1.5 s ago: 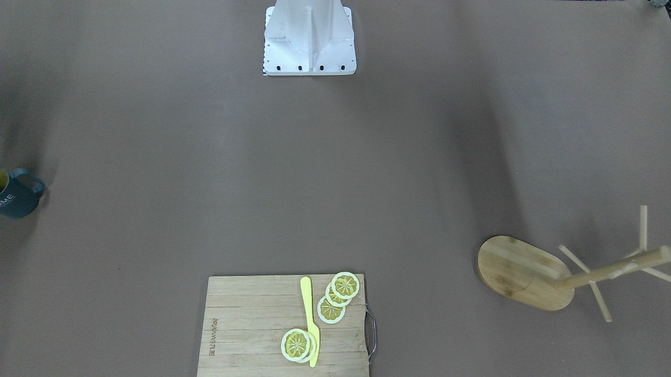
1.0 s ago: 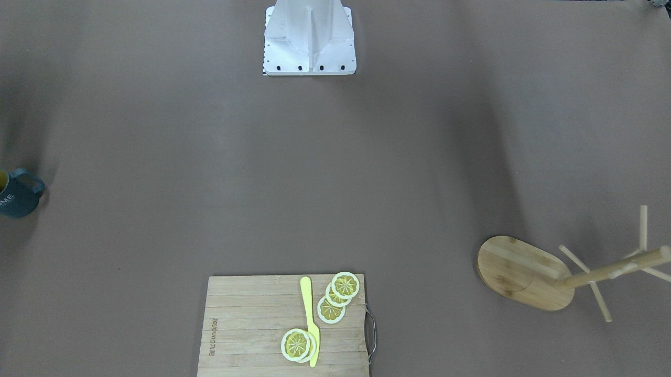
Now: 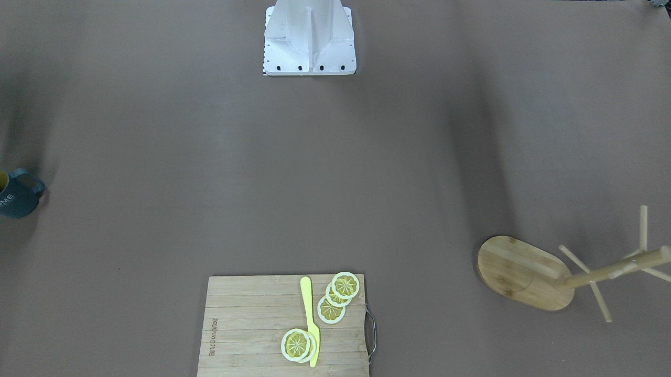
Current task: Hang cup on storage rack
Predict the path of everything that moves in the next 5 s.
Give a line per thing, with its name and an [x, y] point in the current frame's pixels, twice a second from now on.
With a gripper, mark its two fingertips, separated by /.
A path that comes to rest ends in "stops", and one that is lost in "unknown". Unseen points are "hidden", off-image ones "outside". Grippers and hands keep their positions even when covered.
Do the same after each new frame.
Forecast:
dark blue cup: [17, 195] [17, 195] [17, 195] [17, 195] [17, 195] [18, 195] [26, 198] [34, 202] [138, 191] [251, 179] [285, 165]
robot's right gripper: outside outside outside outside outside outside outside outside [110, 204]/[108, 205] [223, 193]/[221, 194] [281, 172]/[280, 173]

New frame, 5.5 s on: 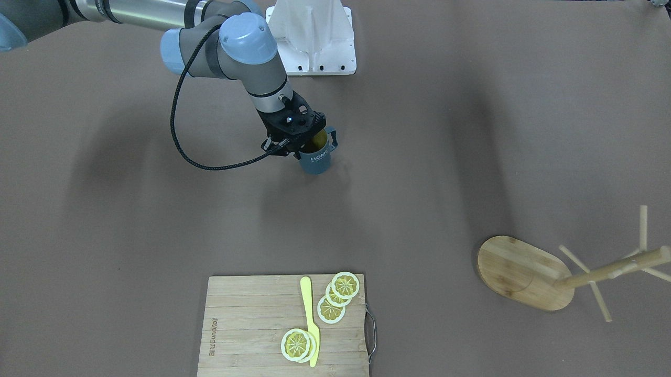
robot's left gripper: outside outside outside/[649, 138] [577, 177]/[542, 151] [453, 178]/[421, 152] [383, 152]/[356, 126] [359, 130]/[334, 107] [348, 123]/[324, 101] [346, 135]/[322, 115] [348, 144]/[326, 125] [344, 148]/[323, 128]
robot's right gripper: [294, 164]/[293, 165] [298, 160]/[296, 162] [308, 151]/[282, 172] [232, 171]/[193, 193] [92, 189]/[44, 206] [41, 194]/outside [26, 197]/outside stops

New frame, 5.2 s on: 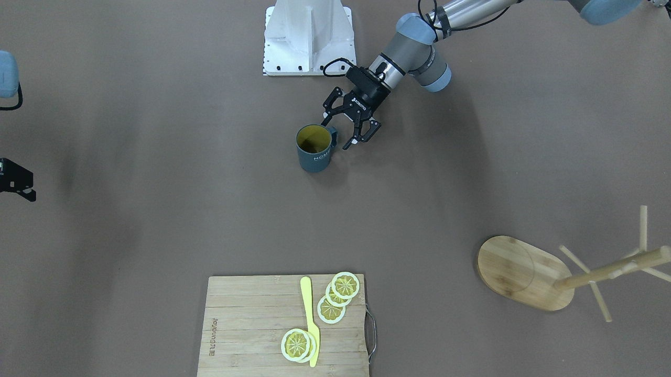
dark blue cup: [316, 149] [316, 149] [318, 151] [351, 178] [383, 206] [417, 233] [474, 268] [544, 285] [569, 280] [590, 273] [594, 268]
robot's left gripper: [341, 147]/[321, 128] [335, 147]/[323, 135] [331, 144]/[325, 139] [338, 155]/[331, 149] [356, 176]/[349, 170] [407, 212]/[405, 209] [480, 253]/[482, 253] [529, 259]/[534, 261] [558, 252]/[569, 255] [573, 245]/[585, 248] [581, 237]/[593, 240]
robot's right gripper: [25, 198]/outside [25, 199]/outside [25, 199]/outside [19, 199]/outside [4, 201]/outside [1, 203]/outside stops

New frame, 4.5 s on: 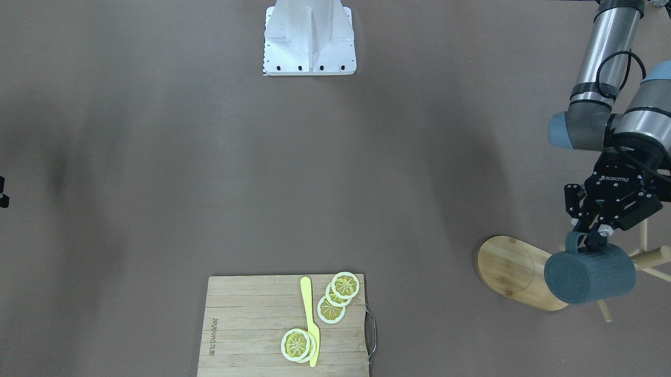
dark blue cup: [590, 273] [594, 268] [599, 263] [603, 258] [605, 279] stops
robot's left gripper: [573, 245]/[585, 248] [581, 237]/[593, 240] [586, 232]/[598, 235] [586, 230]/[603, 234] [575, 218]/[626, 227] [609, 205]/[652, 205] [658, 194]/outside outside outside outside outside

